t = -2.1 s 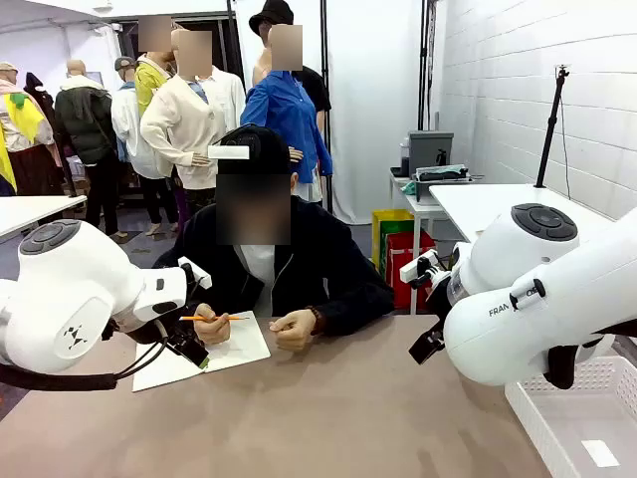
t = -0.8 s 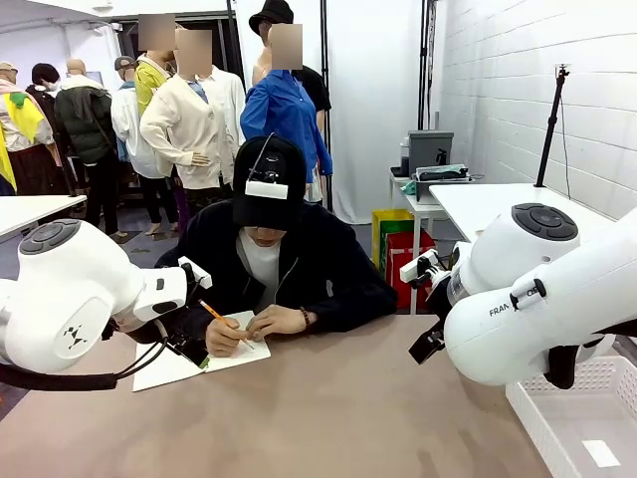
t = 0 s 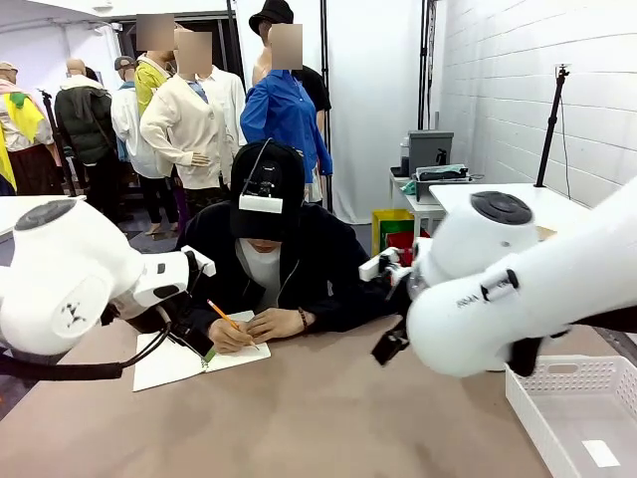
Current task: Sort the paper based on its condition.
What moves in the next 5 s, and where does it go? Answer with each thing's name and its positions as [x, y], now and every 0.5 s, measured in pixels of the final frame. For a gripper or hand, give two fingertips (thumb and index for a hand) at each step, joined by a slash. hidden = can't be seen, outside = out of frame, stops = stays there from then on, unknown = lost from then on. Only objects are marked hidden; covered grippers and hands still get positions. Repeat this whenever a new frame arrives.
orange pencil: [233, 325] [234, 325] [232, 325] [229, 325] [223, 326] [224, 326] [221, 325] [216, 323] [201, 325] [186, 343] [185, 353]
hand on the left: [245, 329]/[252, 341] [245, 330]/[252, 341] [244, 330]/[250, 341] [241, 331]/[247, 342] [235, 331]/[240, 342] [236, 331]/[240, 341] [232, 330]/[236, 341] [227, 328]/[231, 339] [210, 329]/[213, 341] [193, 351]/[186, 366] [195, 362]/[184, 376]
hand on the right: [249, 323]/[246, 334] [249, 323]/[246, 334] [248, 323]/[245, 334] [247, 323]/[243, 334] [245, 325]/[238, 336] [246, 325]/[240, 336] [245, 325]/[238, 336] [244, 325]/[237, 336] [246, 326]/[239, 339] [246, 325]/[238, 341] [240, 321]/[231, 335]
robot's left gripper: [214, 359]/[184, 340] [195, 330]/[166, 311] [159, 315]/[132, 294] [153, 315]/[126, 293] [148, 315]/[122, 291] [103, 294]/[78, 268] [75, 264]/[47, 241] [80, 224]/[48, 203] [95, 214]/[64, 193] stops
robot's right gripper: [409, 338]/[376, 363] [365, 315]/[330, 339] [359, 273]/[322, 296] [359, 274]/[322, 297] [360, 276]/[322, 297] [393, 249]/[358, 266] [424, 194]/[389, 215] [436, 157]/[397, 176] [451, 153]/[409, 169] [461, 169]/[420, 186] [462, 161]/[420, 177]

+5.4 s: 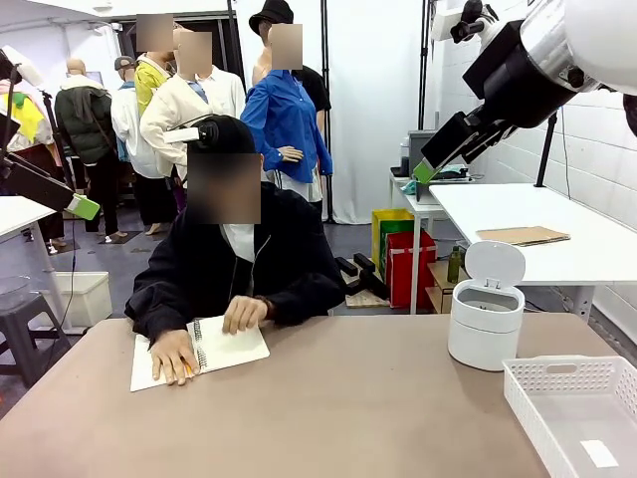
white sheet of paper: [229, 336] [224, 331] [213, 298] [215, 301] [253, 272] [293, 285] [262, 282] [232, 278] [229, 279] [265, 286] [302, 292]
hand on the left: [197, 371]/[182, 383] [197, 371]/[182, 383] [198, 371]/[182, 383] [197, 371]/[182, 383] [195, 366]/[182, 380] [197, 335]/[186, 358] [203, 309]/[200, 326] [209, 284]/[214, 293] [214, 268]/[229, 276] [218, 267]/[243, 280] [222, 266]/[257, 284]
hand on the right: [235, 318]/[225, 331] [235, 314]/[240, 335] [228, 310]/[233, 302] [230, 314]/[238, 306] [261, 292]/[268, 283] [297, 293]/[301, 285] [272, 282]/[277, 279] [248, 271]/[252, 273] [244, 266]/[247, 272] [270, 270]/[270, 279] [297, 275]/[293, 285]

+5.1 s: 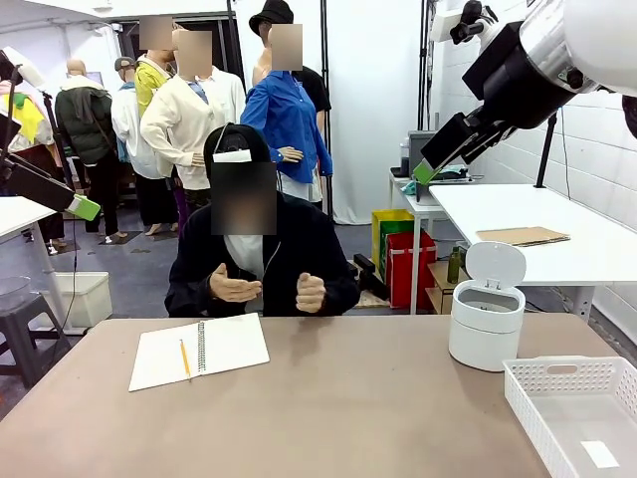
white spiral notebook: [200, 351] [200, 351] [200, 351] [200, 351] [200, 351] [192, 351] [180, 351] stops
orange pencil: [185, 361] [185, 361] [185, 361] [185, 361] [184, 361] [190, 340] [206, 314] [215, 321] stops
white sheet of paper: [310, 294] [380, 344] [399, 368] stops
white sheet of paper: [233, 343] [233, 343] [233, 343] [233, 343] [233, 343] [225, 341] [212, 339] stops
hand on the left: [223, 266]/[260, 285] [207, 274]/[239, 286] [192, 278]/[216, 293] [185, 310]/[189, 326] [186, 329]/[186, 345] [198, 335]/[192, 350] [218, 307]/[219, 322] [224, 322]/[233, 335] stops
hand on the right: [303, 276]/[298, 287] [369, 355]/[392, 363] [335, 344]/[352, 350] [286, 335]/[292, 346] [270, 339]/[278, 353] [248, 343]/[251, 361] [248, 335]/[244, 353] stops
robot's right gripper: [462, 161]/[420, 177] [462, 161]/[420, 177] [462, 161]/[420, 177] [462, 161]/[420, 177] [448, 221]/[409, 237] [438, 285]/[404, 301] [425, 317]/[398, 338] [423, 315]/[396, 335] [419, 329]/[395, 351] [416, 348]/[398, 370] [409, 365]/[393, 386]

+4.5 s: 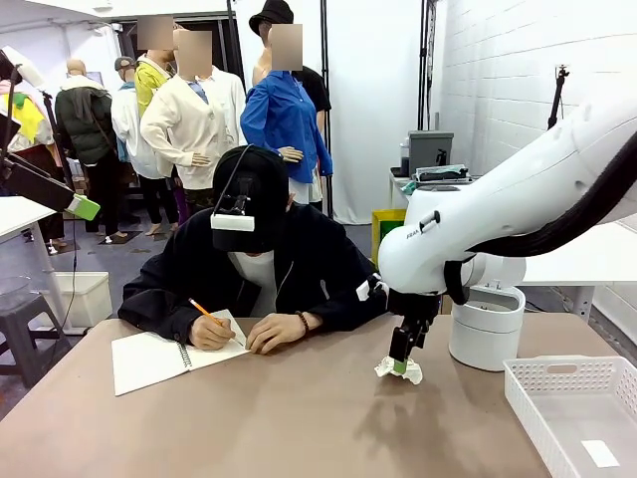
orange pencil: [217, 323] [216, 323] [214, 323] [213, 323] [212, 323] [211, 324] [207, 324] stops
white sheet of paper: [399, 368] [399, 368] [401, 366] [402, 361] [408, 339] [432, 287] [462, 269] [477, 264] [484, 279] [491, 297] [495, 308]
hand on the left: [228, 324]/[234, 336] [227, 324]/[233, 336] [226, 324]/[231, 336] [225, 324]/[229, 337] [223, 325]/[228, 338] [223, 325]/[228, 338] [220, 326]/[225, 338] stops
robot's right gripper: [416, 348]/[398, 370] [409, 365]/[393, 386] [408, 365]/[391, 386] [405, 370]/[394, 383] [408, 352]/[397, 363] [446, 286]/[429, 295] [475, 276]/[455, 282] [486, 273]/[464, 280] [489, 274]/[466, 281] [500, 267]/[459, 279] [495, 268]/[453, 281]

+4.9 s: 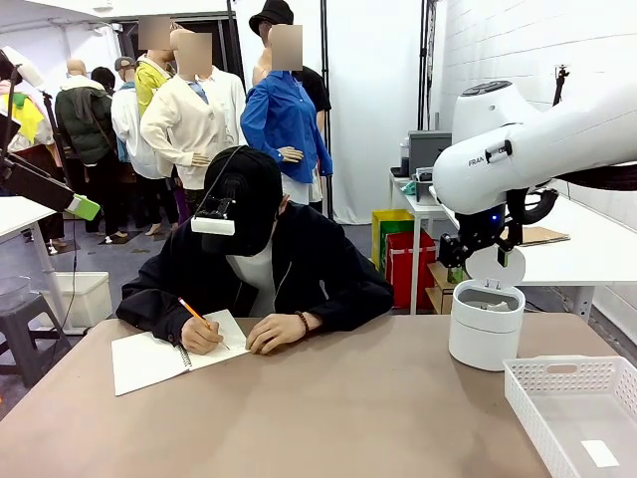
white spiral notebook: [180, 351] [180, 351] [180, 351] [179, 349] [209, 348] stops
orange pencil: [204, 324] [204, 325] [192, 321] [165, 349] [192, 353] [186, 356] stops
white sheet of paper: [213, 339] [213, 339] [213, 339] [212, 339] [240, 347] [239, 344] [237, 335] [236, 338] [235, 339] [265, 308] [281, 300]
hand on the left: [216, 328]/[222, 340] [216, 328]/[220, 341] [203, 324]/[211, 334] [176, 346]/[176, 358] [191, 368]/[173, 380] [195, 366]/[182, 374] [198, 366]/[185, 375] [199, 365]/[185, 375] [195, 370]/[175, 378] [194, 372]/[173, 380] [197, 350]/[178, 369]
hand on the right: [251, 334]/[247, 350] [251, 334]/[247, 350] [251, 334]/[247, 350] [231, 317]/[228, 326] [237, 332]/[231, 350] [213, 346]/[209, 361] [220, 323]/[212, 334] [256, 323]/[246, 341] [248, 317]/[247, 333] [271, 311]/[277, 312] [290, 317]/[296, 311]
robot's right gripper: [500, 266]/[457, 279] [496, 268]/[454, 281] [497, 268]/[456, 280] [492, 268]/[450, 280] [432, 242]/[395, 256] [388, 202]/[355, 214] [380, 174]/[345, 185] stops

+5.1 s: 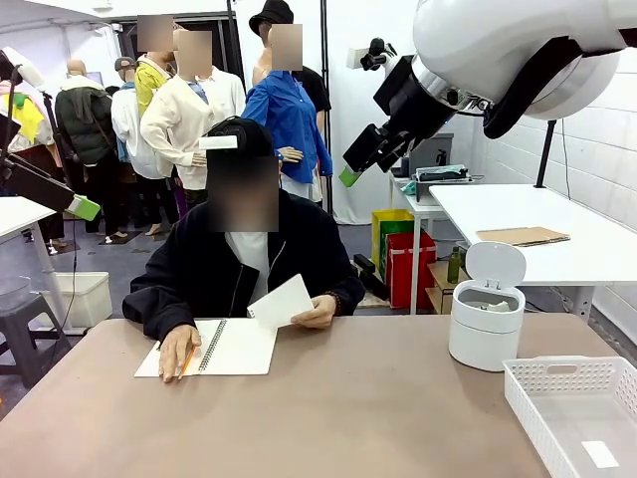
white spiral notebook: [211, 348] [211, 348] [211, 348] [211, 348] [211, 348] [211, 348] [211, 348] [211, 348] [211, 348] [200, 348] [187, 348]
orange pencil: [188, 360] [188, 360] [188, 360] [188, 360] [188, 360] [188, 360] [188, 360] [188, 360] [188, 360] [187, 333] [185, 301]
white sheet of paper: [282, 303] [283, 297] [246, 278] [240, 280] [252, 285] [289, 304] [361, 345] [383, 366] stops
hand on the left: [198, 343]/[180, 365] [197, 314]/[185, 344] [249, 275]/[258, 290] [225, 277]/[253, 278] [237, 271]/[255, 283] [233, 270]/[251, 288] [207, 277]/[237, 292] [198, 305]/[213, 319] [197, 350]/[186, 364] [195, 332]/[189, 347] [192, 298]/[201, 315]
hand on the right: [292, 320]/[298, 315] [290, 310]/[300, 308] [249, 282]/[248, 289] [241, 259]/[235, 265] [248, 268]/[246, 277] [278, 297]/[284, 308] [343, 356]/[363, 369] [323, 356]/[351, 371] [283, 332]/[293, 342] [265, 331]/[268, 342] [253, 334]/[252, 348]
robot's right gripper: [379, 170]/[344, 182] [379, 170]/[344, 182] [379, 170]/[344, 182] [379, 170]/[344, 182] [379, 170]/[344, 182] [379, 170]/[344, 182] [379, 170]/[344, 182] [379, 170]/[344, 182] [385, 190]/[350, 199] [398, 239]/[368, 248] [397, 283]/[369, 295]

